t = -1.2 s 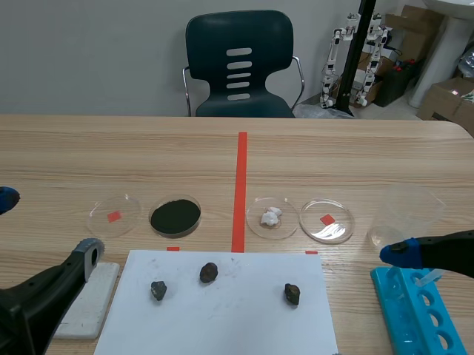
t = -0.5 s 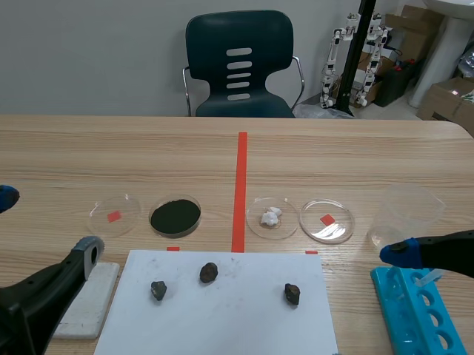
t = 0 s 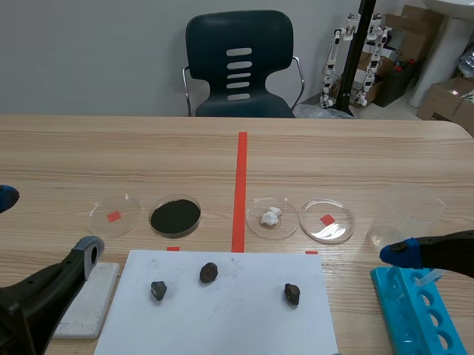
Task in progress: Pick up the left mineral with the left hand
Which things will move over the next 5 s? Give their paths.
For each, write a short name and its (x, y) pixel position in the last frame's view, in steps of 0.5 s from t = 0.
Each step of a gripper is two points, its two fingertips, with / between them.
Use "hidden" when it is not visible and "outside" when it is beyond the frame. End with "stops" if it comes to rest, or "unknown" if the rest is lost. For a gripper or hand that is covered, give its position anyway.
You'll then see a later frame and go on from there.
robot's left gripper: (12, 202)/(87, 243) (23, 231)/(94, 265) (75, 257)/(148, 264) (107, 263)/(171, 260) (116, 270)/(177, 268) (124, 290)/(184, 290) (138, 286)/(182, 286) (141, 287)/(175, 288) (151, 285)/(164, 285) (151, 285)/(163, 286) (128, 234)/(141, 235)

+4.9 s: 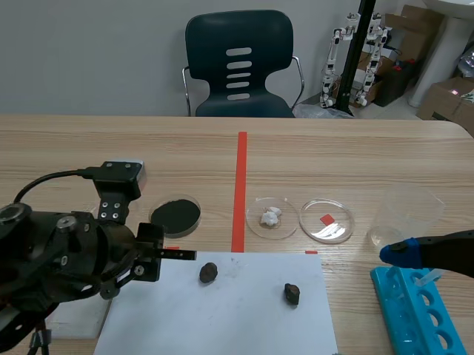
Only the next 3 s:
robot's left gripper: (139, 246)/(151, 246) (100, 211)/(113, 214) (126, 250)/(139, 262) stops

